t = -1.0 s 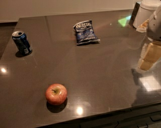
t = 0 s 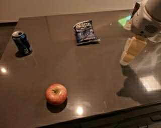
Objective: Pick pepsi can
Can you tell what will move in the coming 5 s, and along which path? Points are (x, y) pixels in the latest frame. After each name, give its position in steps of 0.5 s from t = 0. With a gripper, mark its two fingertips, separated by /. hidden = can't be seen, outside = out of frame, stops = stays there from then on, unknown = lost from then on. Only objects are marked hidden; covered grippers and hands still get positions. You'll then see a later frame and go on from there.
robot gripper with yellow fingers: (123, 64)/(124, 28) (107, 58)/(111, 25) (91, 52)/(98, 23) (78, 52)/(86, 23) (66, 53)/(75, 23) (58, 52)/(67, 22) (50, 50)/(58, 21) (38, 50)/(46, 21) (26, 51)/(35, 22) (26, 51)/(38, 23) (27, 51)/(39, 25)

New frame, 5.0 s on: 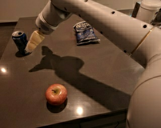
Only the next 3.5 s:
blue Pepsi can: (22, 43) (22, 43) (22, 43) (22, 43) (22, 43) (22, 40) (20, 37) (18, 27)
robot gripper with yellow fingers: (27, 51)/(39, 25) (23, 51)/(35, 27) (19, 51)/(31, 28) (16, 50)/(27, 28) (15, 48)/(24, 32) (16, 44)/(21, 34) (14, 40)/(19, 31) (11, 30)/(16, 21)

